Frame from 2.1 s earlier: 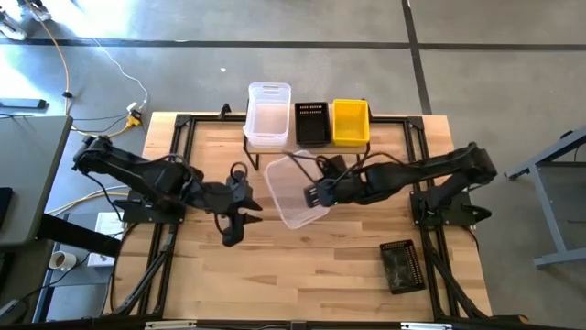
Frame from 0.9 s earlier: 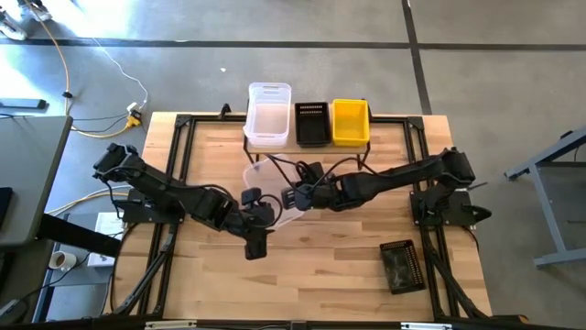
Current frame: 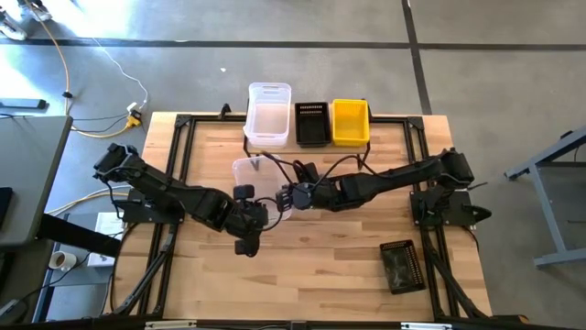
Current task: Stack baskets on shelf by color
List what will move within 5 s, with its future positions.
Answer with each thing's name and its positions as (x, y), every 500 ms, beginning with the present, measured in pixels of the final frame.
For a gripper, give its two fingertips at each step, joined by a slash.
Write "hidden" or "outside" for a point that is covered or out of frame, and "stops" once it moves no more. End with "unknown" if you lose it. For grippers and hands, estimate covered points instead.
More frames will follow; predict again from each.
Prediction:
clear plastic bin: (262, 190) (257, 188) (259, 188) (263, 183) (259, 170) (251, 116) (248, 62) (253, 63) (261, 84) (266, 97) (267, 102)
robot's left gripper: (261, 214)/(262, 223) (259, 213)/(259, 222) (259, 216)/(259, 217) (257, 221)/(257, 221) (251, 206)/(251, 206) (248, 162)/(248, 162) (250, 105)/(250, 105) (254, 99)/(254, 99) (255, 122)/(255, 122) (258, 131)/(258, 131) (260, 135)/(260, 135)
robot's right gripper: (282, 189)/(282, 189) (280, 191)/(280, 191) (282, 194)/(282, 194) (281, 195)/(286, 191) (292, 176)/(298, 172) (296, 165)/(303, 161) (298, 160)/(305, 156) (300, 154)/(307, 150) stops

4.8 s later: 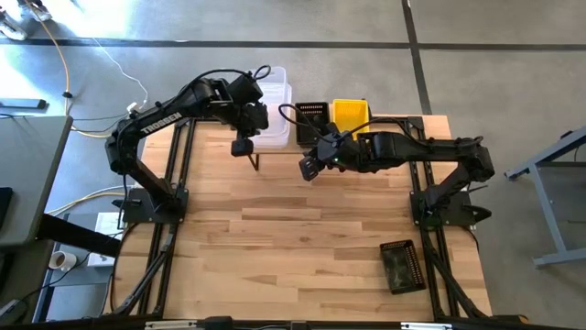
robot's left gripper: (259, 134)/(259, 134) (260, 135)/(260, 135) (259, 132)/(259, 136) (260, 128)/(259, 138) (259, 103)/(261, 116) (252, 138)/(251, 148) (264, 165)/(261, 177) (274, 169)/(274, 181) (271, 181)/(271, 193) stops
robot's right gripper: (304, 154)/(311, 150) (304, 155)/(311, 150) (305, 155)/(312, 151) (306, 155)/(312, 151) (306, 163)/(312, 158) (326, 206)/(331, 199) (358, 242)/(361, 233) (395, 281)/(394, 271) (406, 299)/(404, 289) (411, 296)/(409, 287) (414, 294)/(414, 293)

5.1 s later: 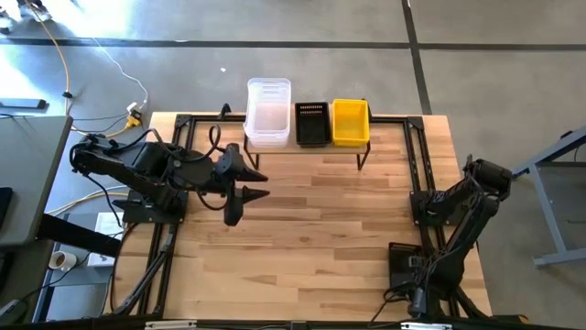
black perforated basket: (406, 269) (370, 270) (323, 230) (314, 182) (316, 128) (318, 103) (314, 112) (313, 117) stops
robot's left gripper: (269, 181)/(270, 193) (261, 153)/(267, 165) (264, 137)/(268, 149) (262, 128)/(266, 139) (263, 129)/(267, 140) (263, 128)/(267, 140) (262, 127)/(267, 138) stops
robot's right gripper: (413, 297)/(413, 296) (378, 296)/(378, 296) (329, 256)/(329, 256) (313, 209)/(313, 209) (322, 152)/(322, 152) (327, 129)/(327, 129) (325, 137)/(325, 137) (324, 141)/(324, 141) (322, 138)/(322, 138) (321, 140)/(321, 137) (318, 137)/(319, 132)

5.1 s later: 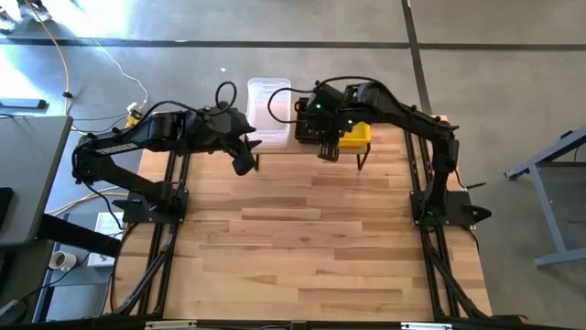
robot's left gripper: (256, 130)/(262, 141) (255, 163)/(257, 173) (240, 182)/(240, 192) (236, 194)/(235, 204) stops
robot's right gripper: (318, 141)/(319, 135) (311, 150)/(312, 145) (302, 174)/(304, 170) (306, 178)/(308, 173) (353, 145)/(355, 139) (392, 148)/(394, 143) (383, 179)/(383, 173) (382, 196)/(381, 190) (376, 205)/(374, 200) (371, 209)/(369, 204) (371, 209)/(369, 205)

